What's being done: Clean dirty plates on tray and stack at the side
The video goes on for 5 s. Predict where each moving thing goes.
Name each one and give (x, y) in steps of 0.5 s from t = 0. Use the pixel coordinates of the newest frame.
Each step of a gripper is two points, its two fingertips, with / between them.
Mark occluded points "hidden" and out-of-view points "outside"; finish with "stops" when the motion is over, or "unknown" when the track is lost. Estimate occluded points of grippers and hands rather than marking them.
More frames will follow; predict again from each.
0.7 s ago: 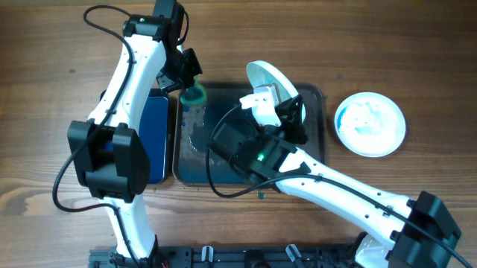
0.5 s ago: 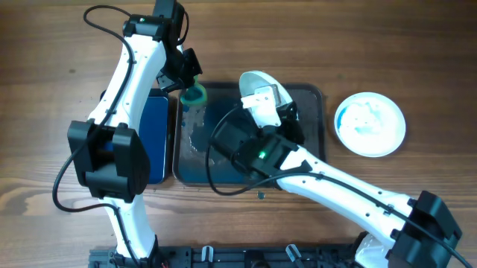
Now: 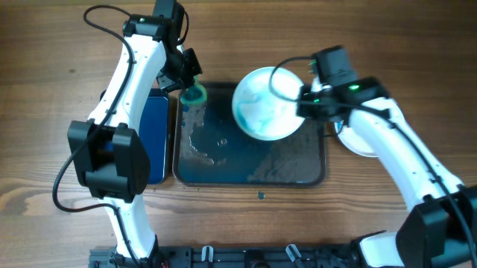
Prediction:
white plate: (268, 103) (341, 118) (368, 124) stops
green sponge: (193, 94) (193, 94) (192, 96) (159, 115) (138, 136) (139, 138) (139, 134) stops
robot's left gripper: (191, 85)/(191, 85) (191, 85)/(191, 85) (191, 85)/(191, 85) (145, 98)/(146, 98) (134, 138)/(145, 136) (104, 97)/(143, 88) (103, 96)/(142, 86) (103, 96)/(142, 86) (104, 96)/(143, 86) (104, 96)/(143, 86) (99, 91)/(139, 81)
robot's right gripper: (306, 108)/(307, 108) (393, 134)/(393, 134) (388, 143)/(401, 153) (360, 95)/(382, 104) (358, 95)/(380, 104) (354, 100)/(386, 109) (387, 102)/(430, 118) (383, 83)/(429, 90) (340, 135)/(377, 134) stops

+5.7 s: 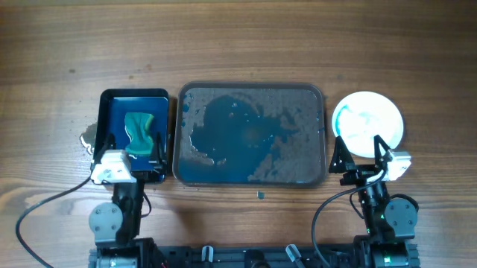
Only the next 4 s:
robot's left gripper: (114, 135)/(155, 134) (119, 144)/(158, 142) stops

